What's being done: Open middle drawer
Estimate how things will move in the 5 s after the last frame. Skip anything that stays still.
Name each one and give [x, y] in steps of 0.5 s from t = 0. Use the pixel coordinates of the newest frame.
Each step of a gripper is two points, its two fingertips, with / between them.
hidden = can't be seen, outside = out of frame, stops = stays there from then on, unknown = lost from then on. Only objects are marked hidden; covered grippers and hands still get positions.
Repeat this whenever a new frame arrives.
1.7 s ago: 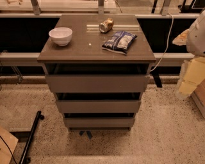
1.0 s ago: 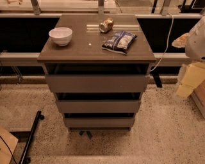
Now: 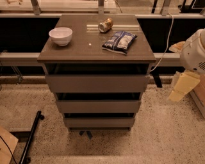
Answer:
robot gripper: [170, 49]/[170, 101] [160, 64]/[157, 114] [153, 74]/[149, 120] [148, 83]/[142, 123] [143, 91]/[135, 127] [136, 93]/[129, 128] [132, 95]/[126, 128] [131, 96]/[125, 127] [131, 96]/[124, 124] [131, 97]/[124, 124] [130, 95]/[121, 121]

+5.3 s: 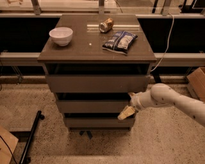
robot gripper: [128, 93]/[119, 118] [129, 95]/[119, 118] [128, 95]/[118, 116] [128, 94]/[117, 114] [127, 95]/[116, 112] [125, 97]/[117, 110] [123, 99]/[119, 105] [120, 102]/[119, 108] stops

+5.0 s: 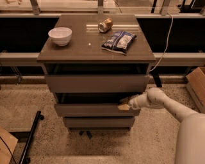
grey drawer: [98, 106] [98, 107] [97, 109] [97, 109] [97, 110] [97, 110] [97, 110] [97, 111] [98, 112] [97, 113] [97, 115]
robot gripper: [120, 101]/[118, 107] [124, 102]/[117, 113] [125, 106]/[121, 112] [124, 107]/[121, 113] [124, 108]/[121, 113] [124, 108]/[121, 113] [124, 108]/[121, 113] [128, 110]/[122, 118] [131, 112]/[124, 123] [133, 115]/[125, 126] [131, 118]/[127, 126]

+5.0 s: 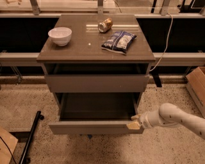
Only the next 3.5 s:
grey drawer: [97, 115] [97, 115] [97, 115] [97, 116] [97, 117] [97, 117] [97, 117] [97, 119]
robot gripper: [131, 118]/[127, 126] [131, 118]/[127, 126] [131, 119]/[126, 129] [132, 120]/[125, 132] [133, 121]/[125, 136] [133, 121]/[125, 136] [132, 122]/[126, 132] [134, 126]/[129, 135]

